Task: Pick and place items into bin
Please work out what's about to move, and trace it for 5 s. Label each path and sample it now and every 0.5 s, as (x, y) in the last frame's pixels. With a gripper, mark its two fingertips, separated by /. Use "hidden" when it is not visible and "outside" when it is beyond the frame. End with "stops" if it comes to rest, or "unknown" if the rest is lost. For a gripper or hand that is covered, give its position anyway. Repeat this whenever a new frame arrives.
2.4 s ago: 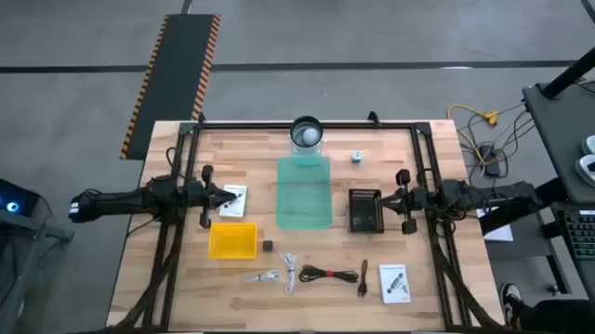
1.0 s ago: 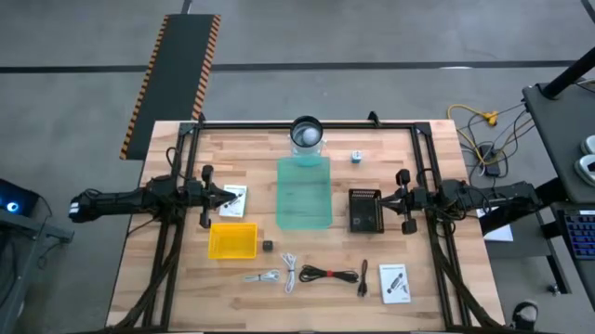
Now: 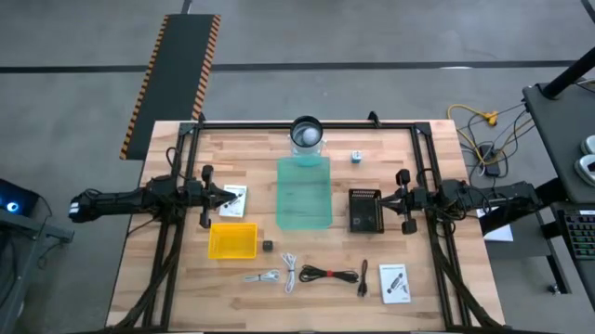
robot's left gripper: (237, 197)/(237, 197) (237, 197)/(237, 197) (237, 197)/(237, 197) (237, 197)/(237, 197) (237, 197)/(237, 197) (237, 197)/(237, 197) (237, 197)/(237, 197) (237, 197)/(237, 197) (237, 196)/(237, 196) (236, 179)/(236, 182) (234, 165)/(238, 177)
robot's right gripper: (376, 202)/(376, 202) (376, 203)/(376, 202) (376, 202)/(376, 202) (377, 202)/(377, 202) (376, 202)/(376, 202) (377, 202)/(377, 202) (376, 203)/(376, 202) (377, 202)/(377, 202) (377, 201)/(377, 201) (376, 187)/(377, 184) (372, 172)/(377, 162)

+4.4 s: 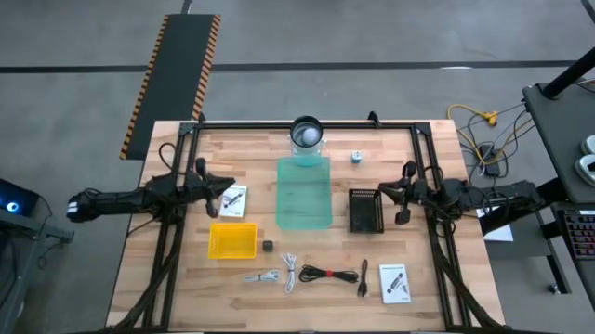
robot's left gripper: (236, 181)/(236, 182) (235, 167)/(238, 179) (239, 167)/(243, 179) stops
robot's right gripper: (377, 187)/(377, 185) (372, 179)/(376, 170) (365, 166)/(370, 157) (363, 166)/(367, 158) (351, 157)/(354, 146) (352, 160)/(352, 148) (352, 157)/(353, 143) (353, 162)/(354, 146) (354, 164)/(354, 149) stops

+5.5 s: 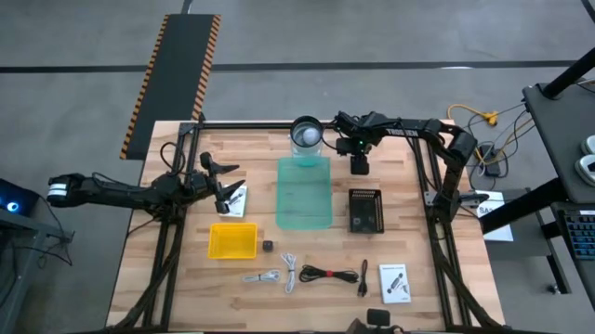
robot's right gripper: (354, 161)/(354, 155) (361, 162)/(362, 155) (361, 170)/(362, 163) (356, 196)/(356, 188) (359, 206)/(359, 199) (359, 209)/(359, 201) (354, 207)/(354, 196) (344, 213)/(347, 204) (365, 235)/(374, 229) (399, 276)/(409, 274) (406, 285)/(416, 283)

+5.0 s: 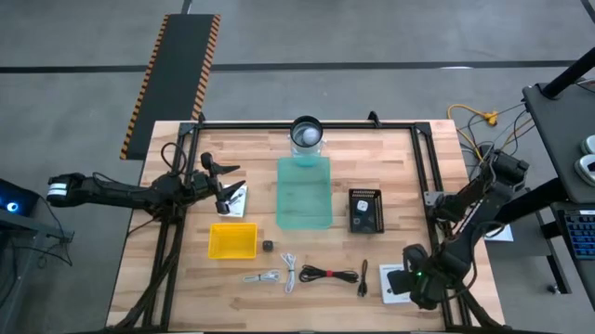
white product box: (394, 283) (395, 284) (396, 284) (398, 283) (398, 283) (397, 284) (397, 284) (394, 288) (386, 284) (367, 261) (342, 228)
robot's right gripper: (406, 285)/(416, 283) (401, 292)/(409, 289) (407, 295)/(413, 292) (409, 286)/(415, 284) (407, 288)/(414, 286) (410, 292)/(416, 289) (409, 292)/(414, 290) (410, 294)/(410, 294) (395, 283)/(395, 283) (376, 262)/(376, 262) (350, 224)/(350, 224)

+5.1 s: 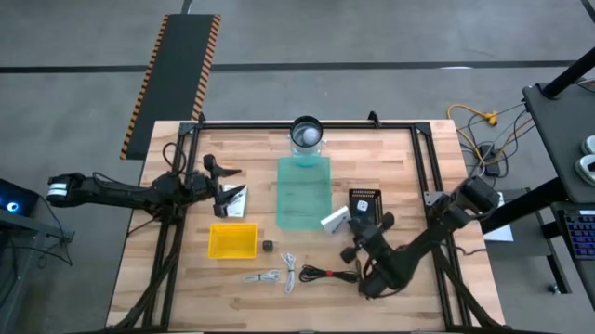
white product box: (337, 221) (324, 191) (318, 190) (313, 189) (312, 189) (311, 189) (310, 188) (307, 186) (296, 187) (275, 194) (262, 205)
robot's left gripper: (242, 171)/(245, 185) (247, 193)/(245, 208) (269, 188)/(269, 203) (294, 184)/(295, 202) (304, 179)/(304, 201) (306, 180)/(307, 197) (307, 188)/(307, 189) (303, 182)/(303, 184) (294, 184)/(294, 186) (268, 193)/(268, 195) (258, 200)/(258, 202)
robot's right gripper: (348, 217)/(348, 217) (336, 188)/(336, 188) (331, 184)/(331, 184) (330, 185)/(330, 185) (330, 185)/(330, 185) (330, 185)/(330, 185) (329, 186)/(329, 186) (327, 188)/(331, 184) (334, 187)/(338, 182) (344, 181)/(347, 177) (346, 178)/(348, 174)

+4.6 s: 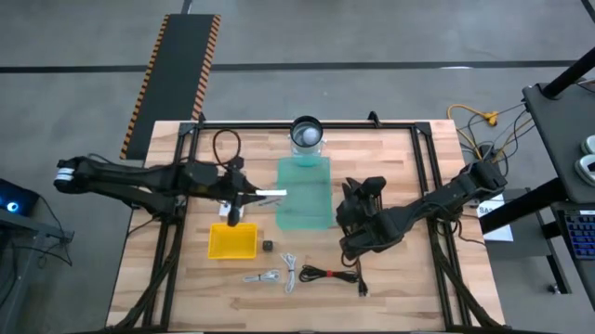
white product box: (271, 196) (259, 208) (240, 224) (230, 234) (229, 239) (228, 243) (231, 248) stops
robot's left gripper: (265, 192)/(265, 194) (258, 203)/(258, 205) (248, 220)/(248, 222) (242, 236)/(242, 237) (240, 240)/(240, 241) (244, 239)/(243, 244) (241, 231)/(240, 241) (240, 212)/(240, 222) (246, 185)/(252, 192) (245, 184)/(253, 189) (242, 193)/(250, 197)

